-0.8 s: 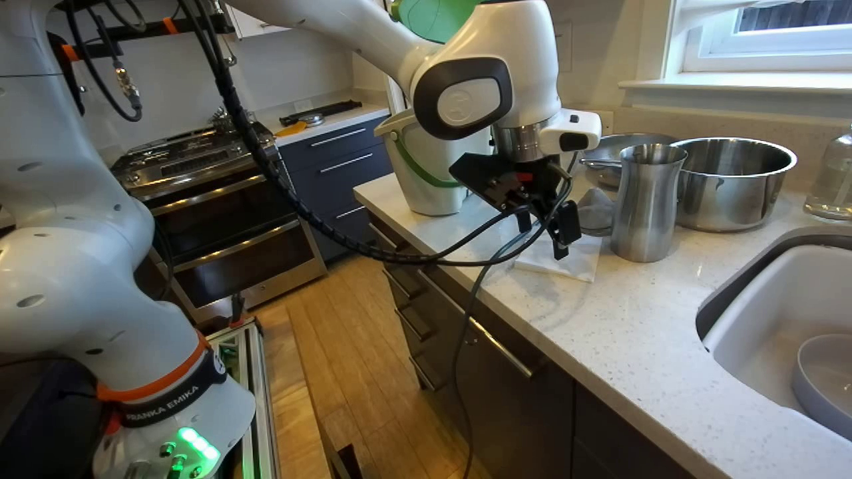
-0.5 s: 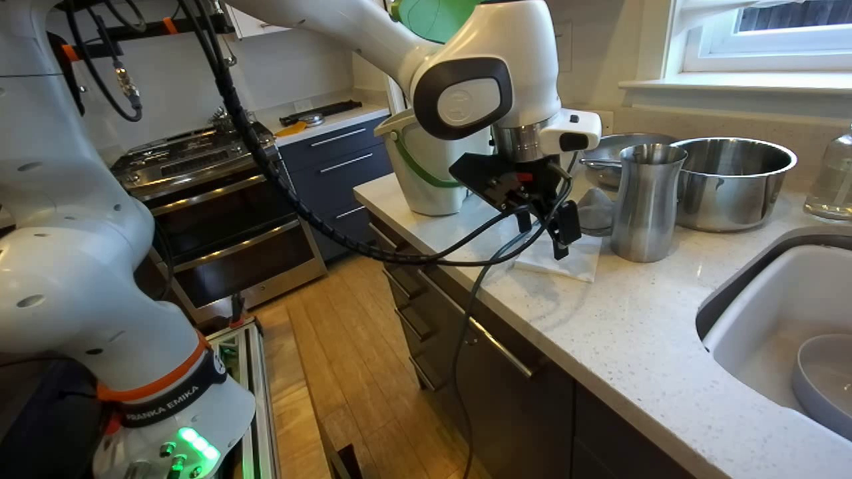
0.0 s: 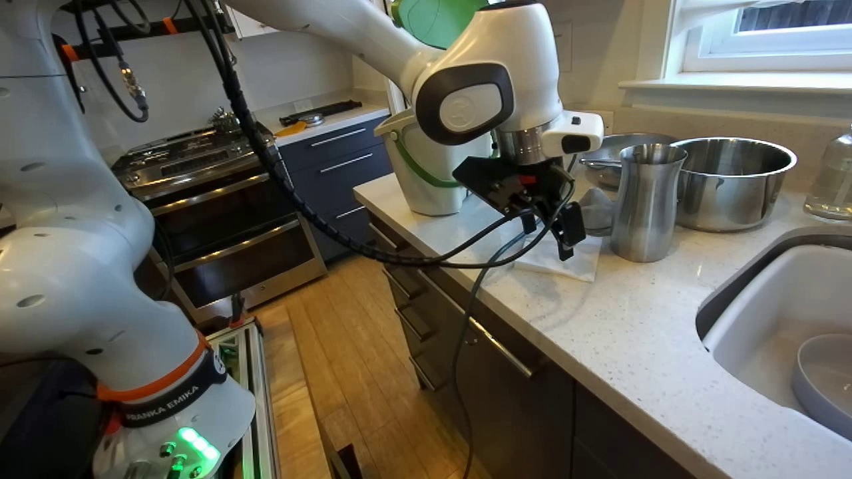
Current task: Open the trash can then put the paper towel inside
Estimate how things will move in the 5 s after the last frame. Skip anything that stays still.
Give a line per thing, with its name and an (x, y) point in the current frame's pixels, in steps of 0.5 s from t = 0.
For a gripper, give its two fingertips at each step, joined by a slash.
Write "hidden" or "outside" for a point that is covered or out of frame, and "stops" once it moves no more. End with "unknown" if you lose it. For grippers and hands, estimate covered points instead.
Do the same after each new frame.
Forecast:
white paper towel: (559, 253) (559, 253) (562, 250) (550, 225) (529, 186) (469, 148) (421, 127) (396, 115) (377, 94) (369, 70) (379, 61)
gripper: (566, 256)/(531, 233) (569, 256)/(534, 234) (562, 263)/(542, 250) (559, 255)/(558, 255) (543, 199)/(542, 199) (460, 150)/(459, 150) (413, 128)/(413, 128) (407, 125)/(406, 125) (349, 89)/(349, 89) (343, 66)/(342, 65) (378, 65)/(378, 65)

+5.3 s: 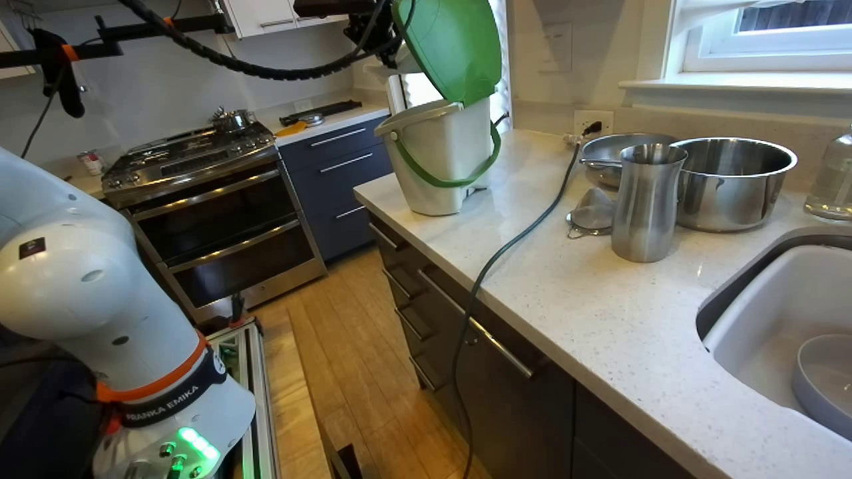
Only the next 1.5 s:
gripper: (393, 72)/(392, 72) (409, 67)/(387, 69) (395, 23)/(355, 30) outside/(325, 8)

